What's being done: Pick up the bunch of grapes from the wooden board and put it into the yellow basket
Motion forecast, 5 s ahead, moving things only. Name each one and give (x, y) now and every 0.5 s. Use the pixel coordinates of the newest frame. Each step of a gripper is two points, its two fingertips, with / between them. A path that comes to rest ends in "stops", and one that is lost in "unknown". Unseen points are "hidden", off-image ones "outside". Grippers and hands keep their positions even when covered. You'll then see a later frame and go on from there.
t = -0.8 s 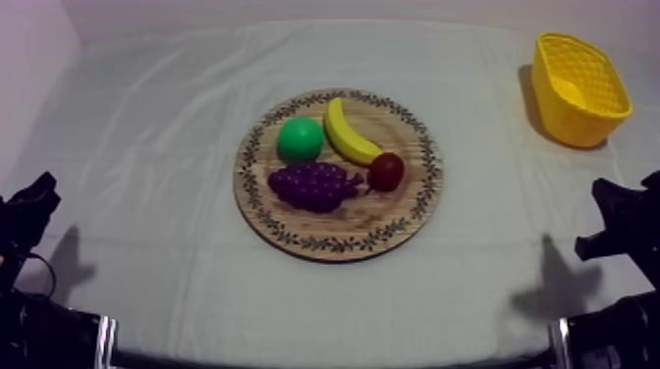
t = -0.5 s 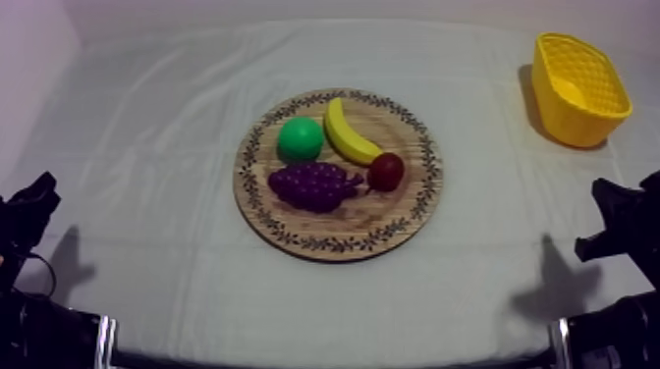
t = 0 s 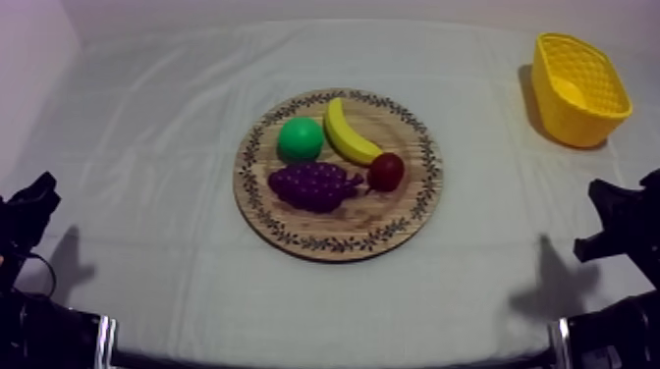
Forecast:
purple bunch of grapes: (313, 187) (313, 187) (313, 187) (313, 187) (313, 187) (313, 187) (313, 187) (313, 187) (334, 153) (361, 111) (407, 65)
robot's right gripper: (605, 193)/(606, 193) (604, 132)/(605, 132) (547, 49)/(549, 48) (436, 41)/(437, 39) (371, 88)/(375, 79) (340, 142)/(365, 90) (322, 166)/(349, 109) (320, 198)/(343, 145) (319, 204)/(341, 155) (337, 178)/(355, 135) (429, 76)/(460, 41)

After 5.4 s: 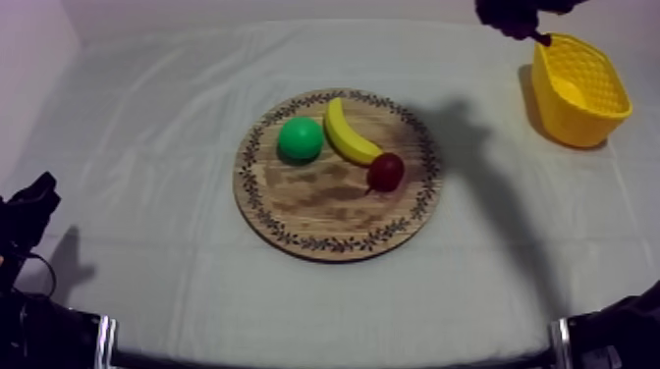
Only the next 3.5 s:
purple bunch of grapes: (510, 13) (560, 10) (568, 26) (555, 75) (564, 94) stops
robot's right gripper: (508, 20)/(546, 6) (551, 17)/(588, 17) (560, 35)/(596, 39) (570, 27)/(619, 35) (584, 15)/(632, 21) (610, 36)/(641, 37) (635, 98)/(640, 98) (606, 187)/(606, 187)

